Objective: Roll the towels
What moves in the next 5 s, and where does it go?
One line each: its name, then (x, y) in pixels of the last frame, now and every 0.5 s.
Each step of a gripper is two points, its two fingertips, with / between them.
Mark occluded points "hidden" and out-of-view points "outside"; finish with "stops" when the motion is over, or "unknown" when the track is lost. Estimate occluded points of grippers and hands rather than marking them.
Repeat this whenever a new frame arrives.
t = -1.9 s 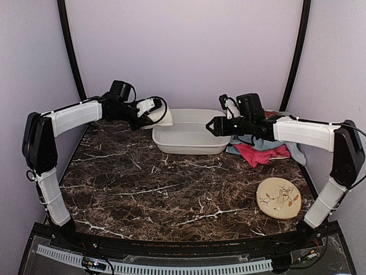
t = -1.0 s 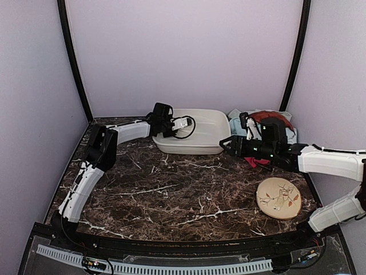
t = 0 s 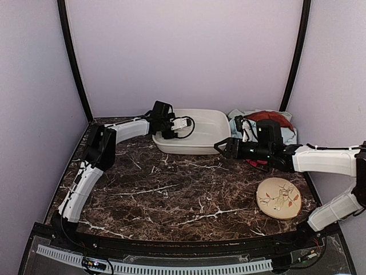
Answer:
cream white towel: (180, 132) (181, 130) (181, 129) (181, 128) (180, 128) (180, 132) (180, 134) (180, 134) (180, 135) (180, 135) (174, 142)
white plastic tub: (192, 131) (192, 131) (192, 131) (192, 131) (192, 131) (192, 131) (192, 131) (192, 131) (191, 132) (191, 132) (187, 137)
robot's left gripper: (176, 120)/(178, 134) (176, 119)/(179, 132) (175, 118)/(179, 131) (174, 111)/(178, 124) (170, 105)/(176, 122) (154, 84)/(164, 101) (147, 93)/(158, 109) (162, 120)/(167, 134) (175, 137)/(176, 145) (177, 135)/(178, 148) (171, 147)/(171, 158)
robot's right gripper: (214, 146)/(225, 147) (215, 146)/(225, 147) (217, 144)/(227, 146) (216, 146)/(227, 148) (227, 114)/(245, 120) (252, 126)/(268, 131) (253, 158)/(265, 160) (250, 160)/(250, 160) (250, 147)/(250, 147) (240, 144)/(250, 147) (211, 120)/(219, 122)

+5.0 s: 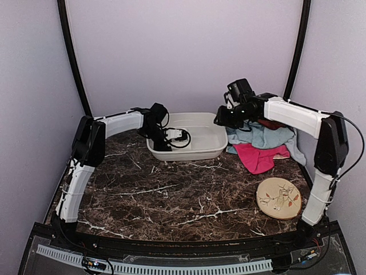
cream white towel: (175, 140) (161, 164) (164, 165) (164, 165) (164, 165) (163, 166) (162, 167) (163, 167) (163, 166) (163, 163) (161, 159)
white plastic tub: (188, 136) (173, 155) (176, 159) (176, 159) (176, 159) (176, 159) (176, 159) (176, 159) (176, 159) (176, 159) (172, 155)
robot's left gripper: (171, 146)/(172, 157) (150, 167)/(148, 179) (150, 164)/(149, 177) (147, 152)/(149, 161) (147, 151)/(149, 161) (146, 149)/(147, 159) (156, 162)/(154, 172) (160, 172)/(157, 180) (158, 167)/(158, 168) (158, 165)/(158, 166) (157, 162)/(157, 163)
robot's right gripper: (214, 122)/(222, 124) (188, 159)/(194, 159) (192, 170)/(200, 167) (186, 165)/(188, 156) (172, 175)/(172, 168) (165, 170)/(165, 170) (169, 168)/(169, 168) (169, 167)/(169, 167) (185, 153)/(187, 152) (172, 169)/(172, 165) (164, 162)/(164, 156)

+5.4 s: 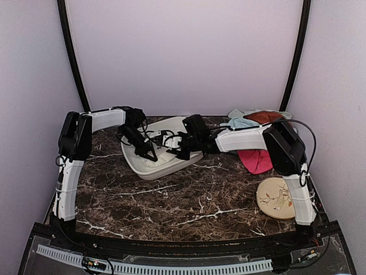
cream white towel: (158, 155) (157, 155) (157, 159) (153, 176) (155, 175) (156, 174) (156, 174) (154, 172) (152, 168) stops
white plastic tub: (165, 148) (165, 148) (169, 153) (166, 174) (165, 175) (165, 175) (165, 175) (164, 174) (160, 171) stops
robot's left gripper: (156, 161)/(156, 162) (156, 163)/(156, 163) (155, 167)/(155, 167) (146, 184)/(146, 184) (152, 179)/(152, 179) (151, 178)/(151, 178) (150, 177)/(150, 177) (150, 169)/(149, 173) (138, 149)/(137, 155) (138, 159)/(137, 166) (150, 161)/(148, 169)
robot's right gripper: (168, 151)/(169, 146) (181, 141)/(182, 139) (185, 161)/(185, 161) (186, 196)/(186, 194) (178, 160)/(190, 141) (170, 185)/(169, 167) (161, 187)/(158, 174) (158, 179)/(157, 177) (153, 175)/(153, 174) (155, 170)/(156, 169) (155, 169)/(156, 168)

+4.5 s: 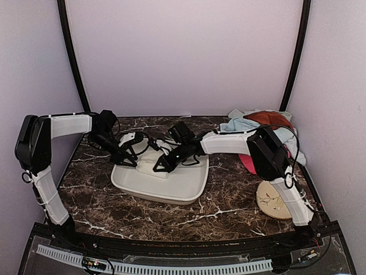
cream white towel: (153, 167) (154, 167) (154, 167) (154, 166) (150, 165) (149, 165) (148, 166) (148, 167) (146, 169) (144, 173) (143, 177)
robot's left gripper: (137, 159)/(136, 166) (150, 160)/(148, 169) (149, 164)/(146, 174) (149, 166)/(148, 167) (144, 166)/(144, 167) (144, 169)/(143, 170) (144, 170)/(144, 170) (144, 170)/(144, 171) (142, 158)/(140, 164) (129, 142)/(129, 151) (131, 161)/(129, 171)
robot's right gripper: (155, 170)/(156, 169) (155, 169)/(156, 169) (155, 169)/(155, 169) (161, 160)/(168, 161) (176, 149)/(191, 141) (175, 155)/(187, 137) (162, 178)/(160, 159) (155, 176)/(153, 164) (153, 172)/(153, 168) (151, 174)/(152, 171) (149, 178)/(150, 177)

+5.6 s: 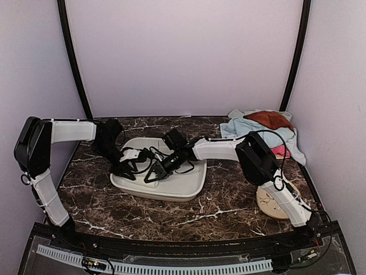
robot's left gripper: (137, 172)/(134, 179) (136, 176)/(136, 177) (133, 179)/(132, 181) (133, 181)/(131, 186) (138, 167)/(134, 177) (133, 181)/(131, 189) (135, 151)/(134, 166) (124, 161)/(121, 176) (107, 173)/(107, 189) (110, 171)/(113, 185) (115, 172)/(118, 184)
robot's right gripper: (146, 182)/(148, 182) (154, 166)/(160, 165) (146, 175)/(151, 174) (146, 180)/(150, 180) (147, 184)/(151, 182) (147, 185)/(151, 183) (151, 173)/(157, 171) (164, 157)/(171, 156) (201, 172)/(210, 170) (201, 174)/(209, 173) (201, 164)/(206, 164)

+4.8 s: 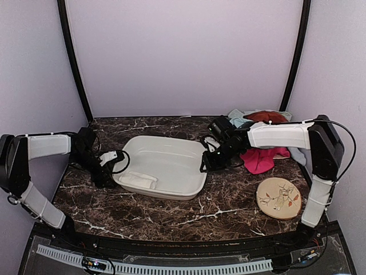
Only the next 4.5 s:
cream white towel: (138, 180) (142, 167) (150, 151) (153, 145) stops
white plastic tub: (161, 167) (163, 154) (169, 139) (172, 134) stops
bright pink towel: (260, 156) (260, 156) (260, 156) (260, 156) (260, 156) (260, 156) (254, 138) (232, 114) (169, 139) (140, 160)
robot's left gripper: (113, 173)/(116, 186) (119, 165)/(123, 176) (128, 149)/(133, 158) (131, 144)/(138, 156) (100, 123)/(112, 137) (97, 133)/(108, 145) (94, 133)/(105, 145) (97, 135)/(107, 147) (104, 129)/(108, 143) (102, 130)/(96, 153)
robot's right gripper: (201, 170)/(207, 170) (201, 153)/(205, 153) (202, 135)/(207, 135) (200, 134)/(216, 134) (237, 123)/(257, 126) (246, 167)/(256, 167) (245, 156)/(245, 156) (218, 77)/(218, 77) (141, 93)/(141, 93) (126, 114)/(126, 114)

